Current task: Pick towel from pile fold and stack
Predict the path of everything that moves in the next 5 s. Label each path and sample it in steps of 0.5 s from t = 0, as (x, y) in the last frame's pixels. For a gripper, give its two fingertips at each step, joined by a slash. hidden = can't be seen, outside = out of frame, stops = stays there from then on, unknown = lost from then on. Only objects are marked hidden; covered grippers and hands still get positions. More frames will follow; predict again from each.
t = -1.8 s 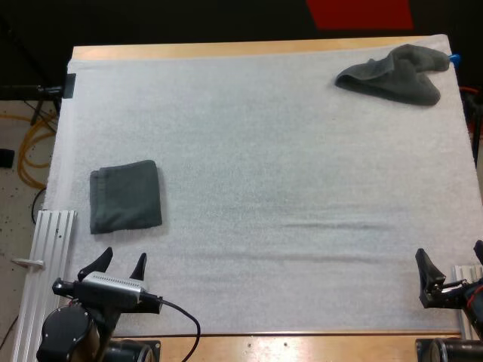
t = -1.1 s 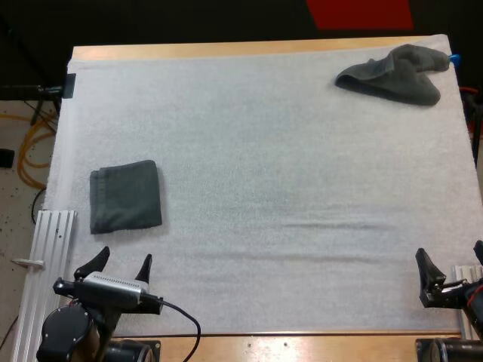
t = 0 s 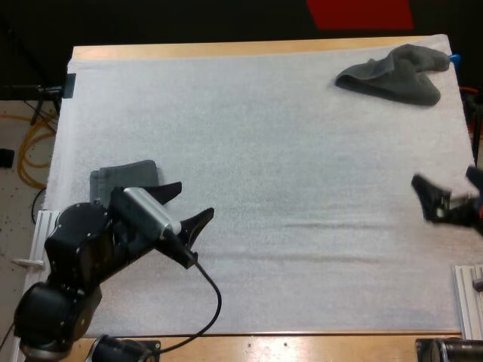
dark gray towel: (397, 75) (397, 75) (397, 75) (397, 75) (394, 70) (399, 66) (398, 78) (350, 148) (292, 214) (275, 237) (275, 237)
robot's left gripper: (184, 189)/(212, 210) (186, 182)/(214, 203) (186, 182)/(214, 203) (186, 182)/(214, 203) (185, 182)/(214, 203) (185, 182)/(214, 203) (185, 181)/(214, 202) (186, 177)/(214, 198) (186, 179)/(214, 200) (186, 180)/(214, 201) (186, 187)/(214, 207)
robot's right gripper: (418, 178)/(475, 157) (431, 81)/outside (422, 70)/(468, 76) (429, 90)/(453, 101) (433, 81)/(434, 82) (441, 44)/(442, 44) (431, 18)/(433, 18) (346, 125)/(347, 124) (251, 225)/(251, 224) (239, 243)/(262, 213) (290, 184)/(320, 168)

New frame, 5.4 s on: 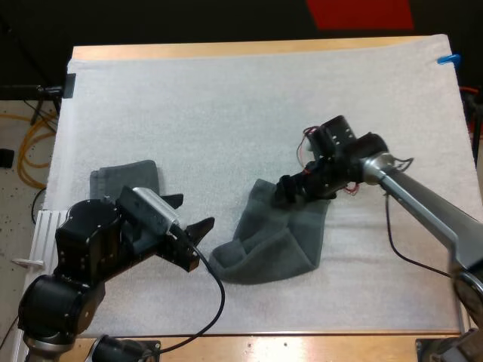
dark gray towel: (275, 237) (275, 237) (277, 227) (310, 155) (333, 108) (294, 194) (276, 225) (275, 232) stops
robot's left gripper: (185, 203)/(213, 221) (184, 208)/(212, 226) (184, 208)/(212, 226) (184, 208)/(212, 226) (184, 208)/(212, 226) (184, 208)/(212, 226) (184, 209)/(212, 226) (173, 248)/(201, 265) (174, 273)/(201, 287) (183, 282)/(208, 295) (185, 282)/(209, 296)
robot's right gripper: (281, 198)/(307, 187) (281, 203)/(296, 197) (280, 184)/(280, 184) (327, 79)/(328, 79) (337, 97)/(337, 96) (245, 253)/(245, 253) (224, 267)/(235, 247) (283, 236)/(305, 212) (335, 260)/(359, 245) (320, 258)/(344, 248) (336, 254)/(336, 253)

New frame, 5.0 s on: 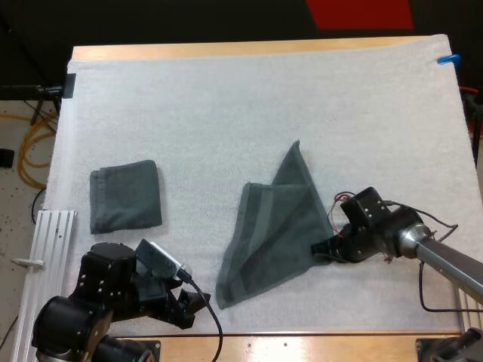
dark gray towel: (275, 232) (275, 232) (275, 232) (276, 232) (294, 211) (313, 194) (322, 215) (319, 236) (287, 203) (282, 193) (281, 192)
robot's left gripper: (184, 281)/(209, 295) (199, 296)/(225, 309) (223, 291)/(252, 293) (229, 292)/(252, 294) (264, 275)/(264, 275) (262, 188)/(262, 188) (267, 233)/(267, 233) (259, 236)/(259, 236) (247, 159)/(247, 159) (235, 143)/(235, 143) (231, 124)/(242, 117)
robot's right gripper: (335, 253)/(335, 253) (340, 252)/(340, 252) (340, 252)/(341, 252) (340, 252)/(340, 252) (354, 233)/(355, 233) (386, 147)/(387, 147) (390, 202)/(391, 202) (394, 220)/(395, 220) (353, 154)/(353, 153) (349, 148)/(349, 148) (324, 123)/(352, 115)

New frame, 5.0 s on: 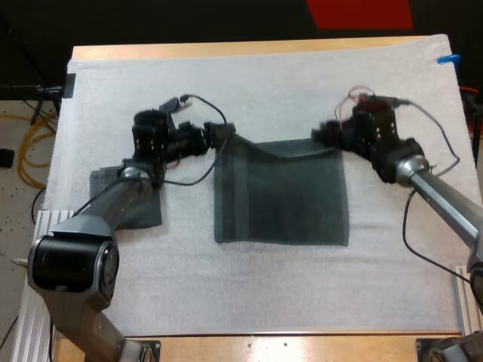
robot's left gripper: (231, 124)/(242, 117) (217, 83)/(232, 86) (161, 146)/(195, 157) (155, 202)/(189, 210) (165, 239)/(196, 242) (169, 245)/(199, 247) (172, 245)/(201, 248) (174, 242)/(203, 243) (197, 226)/(224, 223) (211, 237)/(235, 230) (226, 234)/(247, 224)
robot's right gripper: (324, 123)/(352, 115) (331, 94)/(364, 80) (363, 122)/(400, 105) (386, 195)/(423, 185) (360, 249)/(389, 247) (338, 240)/(362, 244) (331, 236)/(348, 239) (341, 239)/(341, 239) stops

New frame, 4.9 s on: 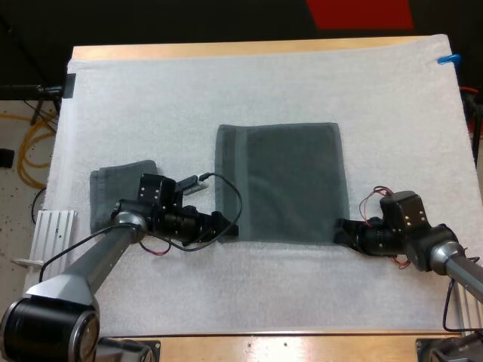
dark gray towel: (281, 184) (281, 184) (283, 188) (286, 199) (285, 194) (284, 186) stops
robot's left gripper: (223, 234)/(244, 224) (236, 232)/(255, 223) (243, 231)/(243, 231) (229, 250)/(229, 250) (228, 196)/(229, 196) (236, 185)/(236, 185) (230, 178)/(232, 177) (226, 157)/(240, 152) (210, 140)/(234, 144) (188, 184)/(216, 190) (190, 186)/(218, 190)
robot's right gripper: (342, 237)/(342, 237) (340, 238)/(341, 238) (339, 237)/(339, 237) (350, 245)/(351, 245) (342, 214)/(342, 214) (345, 185)/(346, 185) (343, 186)/(344, 186) (347, 150)/(366, 156) (364, 119)/(390, 115) (392, 173)/(422, 168) (360, 177)/(385, 174)

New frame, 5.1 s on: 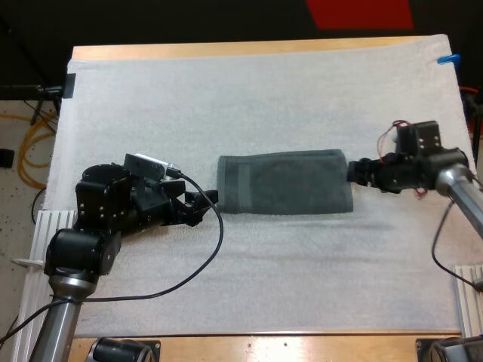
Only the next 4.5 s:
dark gray towel: (285, 183) (285, 183) (285, 184) (350, 178) (321, 184) (315, 184) stops
robot's left gripper: (190, 186)/(218, 190) (190, 187)/(218, 190) (192, 188)/(220, 192) (193, 188)/(220, 192) (195, 189)/(221, 193) (197, 190)/(223, 195) (197, 189)/(223, 194) (197, 189)/(223, 194) (197, 189)/(223, 194) (220, 177)/(246, 175)
robot's right gripper: (352, 177)/(375, 175) (334, 170)/(353, 171) (339, 182)/(341, 182) (404, 163)/(405, 163) (318, 184)/(318, 184) (303, 182)/(314, 181) (267, 184)/(296, 179) (278, 166)/(313, 147) (335, 184)/(384, 156) (351, 218)/(399, 190)

